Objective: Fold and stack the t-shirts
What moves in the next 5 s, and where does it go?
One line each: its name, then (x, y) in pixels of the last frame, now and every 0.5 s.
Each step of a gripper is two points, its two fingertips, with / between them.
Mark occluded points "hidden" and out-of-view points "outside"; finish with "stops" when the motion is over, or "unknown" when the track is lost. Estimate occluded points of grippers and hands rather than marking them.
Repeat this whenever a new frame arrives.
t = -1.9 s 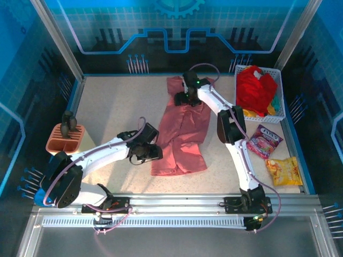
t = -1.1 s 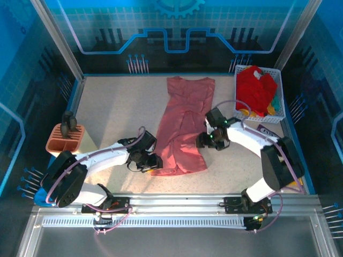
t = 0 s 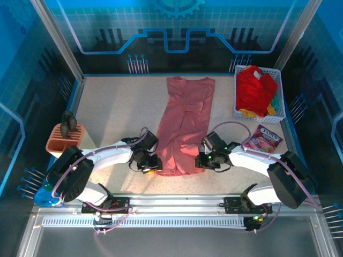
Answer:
dusty red t-shirt: (184, 127) (187, 130) (187, 131) (188, 133) (188, 134) (188, 134) (188, 133) (188, 128) (188, 121) (188, 117) (188, 115)
robot's left gripper: (154, 171)/(160, 170) (159, 174)/(160, 174) (161, 183)/(168, 181) (157, 183)/(164, 182) (154, 181)/(160, 180) (158, 182)/(160, 181) (161, 179)/(162, 179) (164, 161)/(164, 161) (167, 139)/(168, 139) (170, 123)/(170, 122) (168, 117)/(169, 116)
robot's right gripper: (197, 165)/(201, 165) (206, 172)/(206, 172) (207, 176)/(216, 180) (210, 178)/(216, 181) (209, 178)/(216, 181) (211, 179)/(216, 181) (208, 179)/(208, 179) (204, 163)/(204, 163) (206, 147)/(206, 147) (204, 128)/(204, 128) (204, 124)/(204, 124)

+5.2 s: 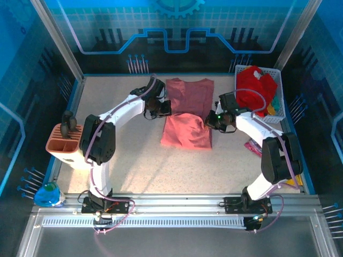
robot's left gripper: (169, 115)/(169, 115) (168, 115)/(168, 115) (165, 114)/(170, 113) (160, 118)/(167, 116) (171, 131)/(177, 129) (160, 135)/(166, 133) (156, 144)/(162, 142) (159, 147)/(164, 145) (162, 145)/(166, 143) (164, 144)/(165, 143) (165, 143)/(165, 143)
robot's right gripper: (206, 124)/(206, 124) (207, 121)/(207, 121) (204, 119)/(211, 124) (203, 117)/(214, 124) (196, 132)/(205, 138) (196, 133)/(206, 138) (205, 136)/(217, 141) (203, 146)/(214, 149) (205, 146)/(214, 149) (207, 146)/(212, 148) (210, 146)/(210, 146)

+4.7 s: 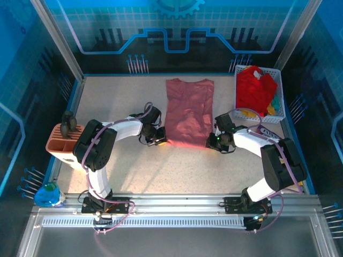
dusty red t-shirt: (189, 114) (187, 122) (186, 133) (186, 137) (186, 133) (186, 129) (186, 126) (186, 125) stops
robot's left gripper: (165, 143)/(165, 143) (163, 148)/(164, 148) (163, 172)/(163, 172) (161, 170)/(161, 170) (161, 152)/(161, 152) (166, 133)/(166, 133) (166, 126)/(167, 126) (165, 119)/(165, 119) (164, 115)/(164, 115) (162, 113)/(165, 111) (151, 109)/(159, 105)
robot's right gripper: (208, 146)/(211, 147) (211, 147)/(211, 147) (214, 165)/(215, 165) (218, 165)/(218, 165) (214, 144)/(214, 144) (215, 128)/(215, 128) (212, 120)/(212, 120) (209, 113)/(210, 113) (206, 108)/(206, 108) (205, 107)/(206, 108) (203, 104)/(213, 108)

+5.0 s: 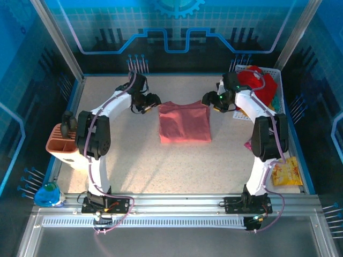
dusty red t-shirt: (185, 123) (185, 123) (185, 123) (185, 123) (185, 123) (185, 123) (185, 123) (185, 123) (185, 123) (178, 123) (159, 123)
robot's left gripper: (151, 109)/(159, 105) (175, 119)/(182, 115) (175, 125)/(181, 121) (162, 123)/(169, 119) (174, 128)/(181, 124) (172, 140)/(178, 136) (154, 132)/(162, 127) (155, 128)/(164, 125) (158, 126)/(166, 124) (162, 125)/(168, 124) (154, 124)/(155, 124)
robot's right gripper: (203, 104)/(213, 108) (194, 114)/(202, 120) (190, 128)/(198, 134) (192, 128)/(200, 134) (188, 103)/(197, 109) (189, 107)/(197, 114) (191, 106)/(200, 113) (196, 104)/(205, 110) (198, 113)/(207, 120) (200, 114)/(209, 121) (202, 115)/(211, 123)

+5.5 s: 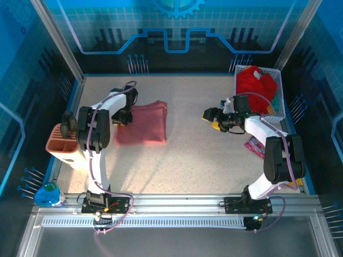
dusty red t-shirt: (141, 124) (141, 124) (140, 124) (130, 123) (117, 123) (116, 124) (114, 125) (112, 124) stops
robot's left gripper: (116, 124)/(120, 125) (127, 120)/(136, 121) (154, 127)/(163, 127) (141, 131)/(147, 131) (131, 130)/(139, 130) (133, 133)/(140, 133) (125, 137)/(132, 137) (122, 132)/(129, 132) (122, 127)/(132, 126) (126, 111)/(145, 110) (122, 126)/(140, 127)
robot's right gripper: (202, 117)/(211, 125) (202, 119)/(211, 126) (202, 122)/(211, 129) (202, 121)/(210, 128) (202, 121)/(210, 128) (202, 123)/(210, 131) (202, 125)/(210, 133) (202, 126)/(210, 133) (203, 127)/(211, 134) (213, 112)/(228, 117) (224, 124)/(243, 123)

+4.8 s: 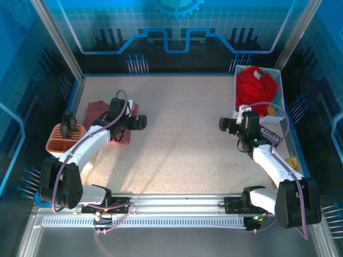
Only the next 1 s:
robot's left gripper: (124, 120)/(143, 120) (119, 124)/(137, 127) (115, 120)/(132, 121)

